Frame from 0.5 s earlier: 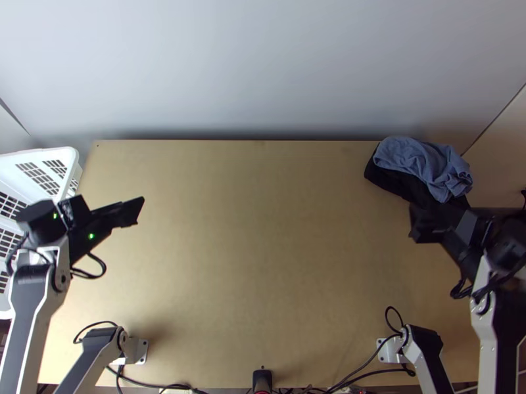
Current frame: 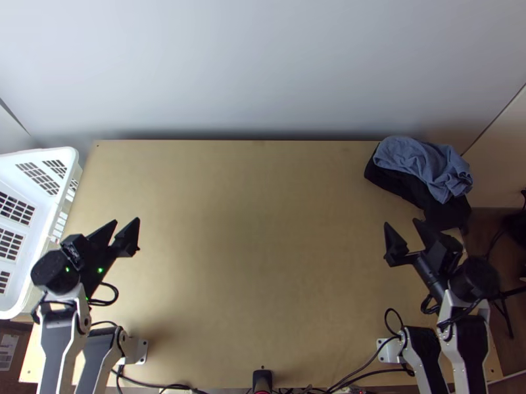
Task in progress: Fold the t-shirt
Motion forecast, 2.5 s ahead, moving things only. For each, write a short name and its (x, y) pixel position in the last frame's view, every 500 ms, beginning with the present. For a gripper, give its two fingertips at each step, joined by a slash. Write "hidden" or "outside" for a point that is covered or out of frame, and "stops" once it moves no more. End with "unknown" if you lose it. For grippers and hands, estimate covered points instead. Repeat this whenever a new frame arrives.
robot's left gripper: (117, 221)/(140, 219) (115, 229)/(139, 229) (115, 235)/(139, 235) (114, 244)/(139, 240) (112, 246)/(137, 241) unknown
robot's right gripper: (381, 223)/(412, 218) (363, 235)/(392, 226) (366, 245)/(396, 236) (375, 243)/(406, 240) (376, 243)/(407, 240) unknown

